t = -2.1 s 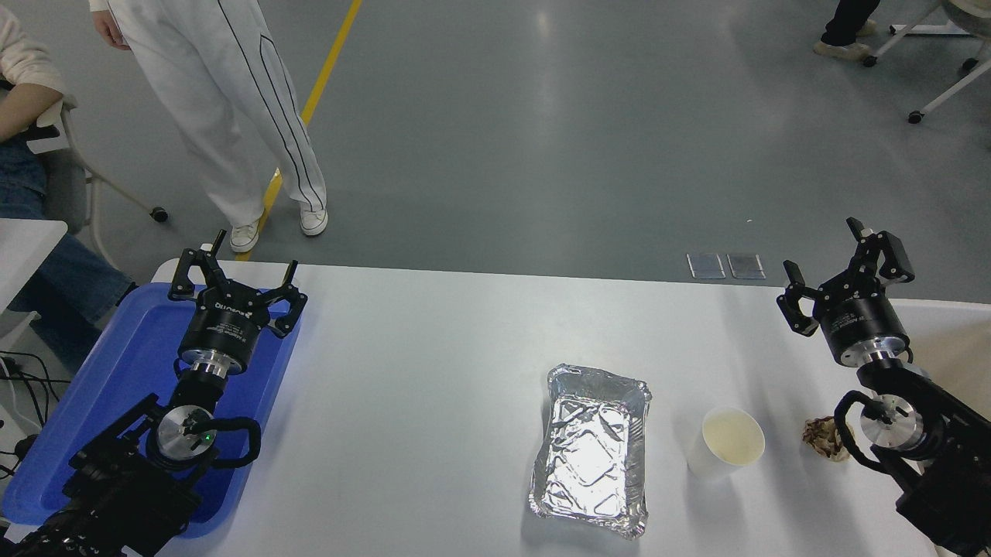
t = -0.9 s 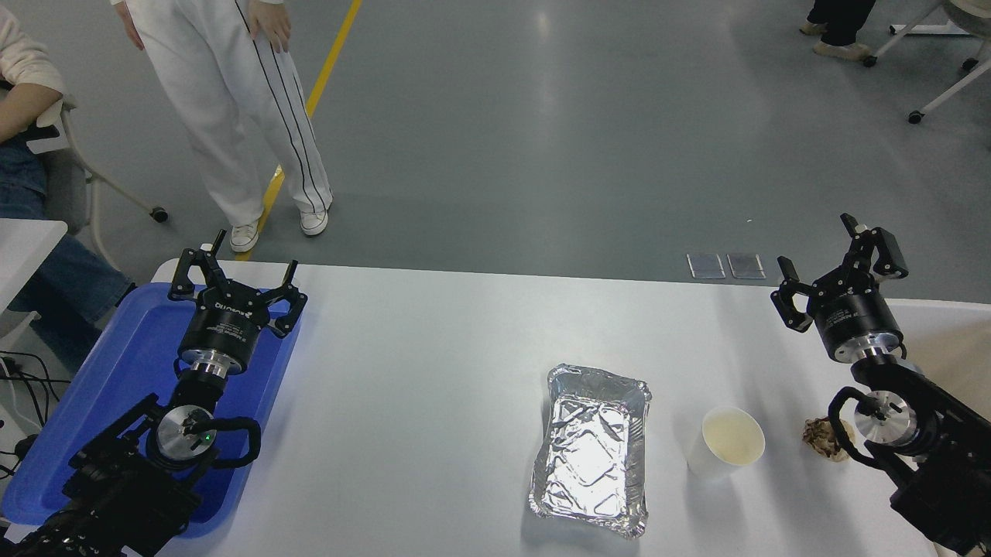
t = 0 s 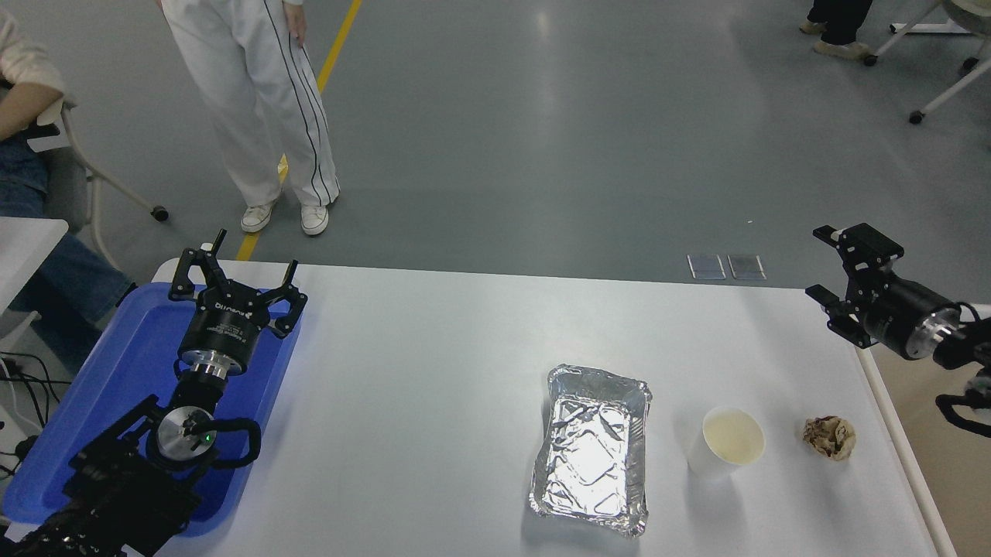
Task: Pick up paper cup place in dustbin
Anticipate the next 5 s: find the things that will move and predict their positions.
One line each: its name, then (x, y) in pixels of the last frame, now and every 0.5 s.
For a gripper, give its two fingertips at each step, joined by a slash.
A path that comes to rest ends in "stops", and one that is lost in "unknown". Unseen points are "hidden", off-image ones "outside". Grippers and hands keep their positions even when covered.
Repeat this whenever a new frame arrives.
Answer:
robot's right gripper: (818, 229)/(811, 283) (824, 270)/(842, 325) (827, 293)/(875, 335) (808, 256)/(879, 266) (766, 213)/(844, 199) (772, 223)/(852, 205) (781, 246)/(861, 234) (746, 347)/(812, 339) (726, 426)/(786, 426) (704, 433)/(755, 432) (727, 428)/(779, 426)

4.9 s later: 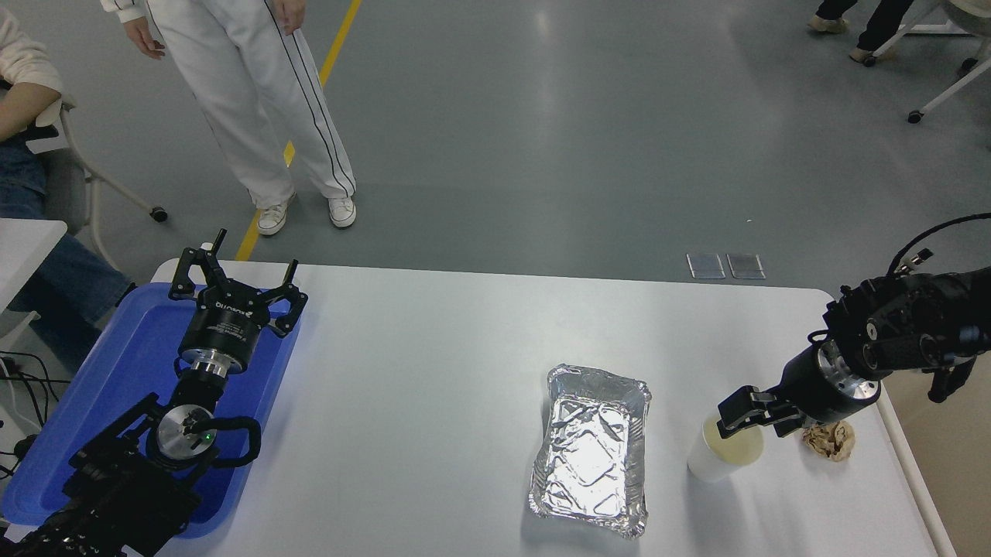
white paper cup: (725, 444) (725, 444) (725, 444) (722, 445) (726, 435) (748, 403) (774, 303) (822, 216) (886, 195) (965, 226) hidden
robot's right gripper: (722, 428)/(774, 426) (726, 438)/(777, 438) (724, 440)/(764, 441) (741, 443)/(741, 443) (741, 447)/(741, 447) (768, 413)/(768, 413) (805, 301)/(805, 301) (845, 202)/(845, 202) (923, 175)/(923, 175) outside outside

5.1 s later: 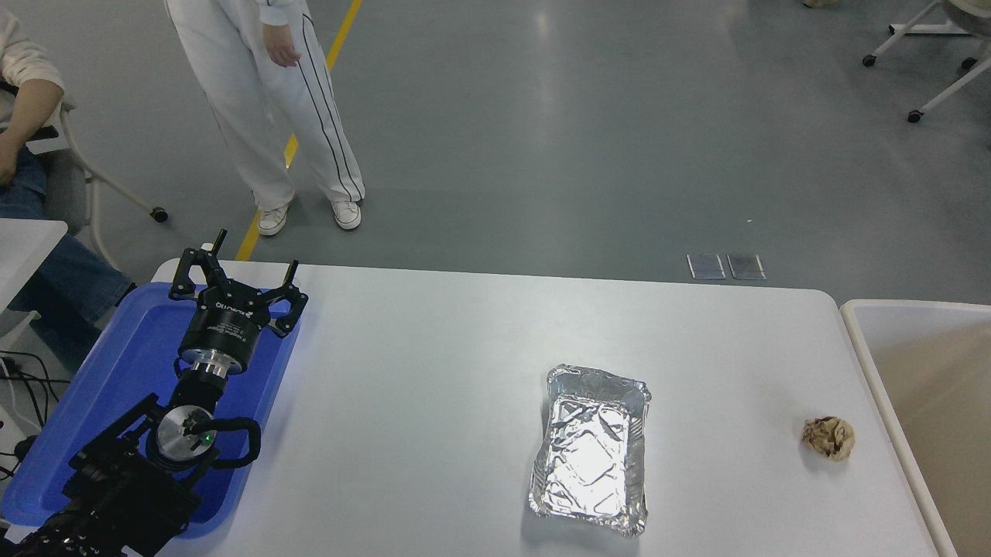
white paper cup: hidden hidden (989, 399) (988, 399) (989, 421) (988, 427) hidden hidden hidden hidden hidden
robot's right gripper: outside outside outside outside outside outside outside outside (969, 397)/outside (941, 383)/outside (841, 301)/(931, 308)

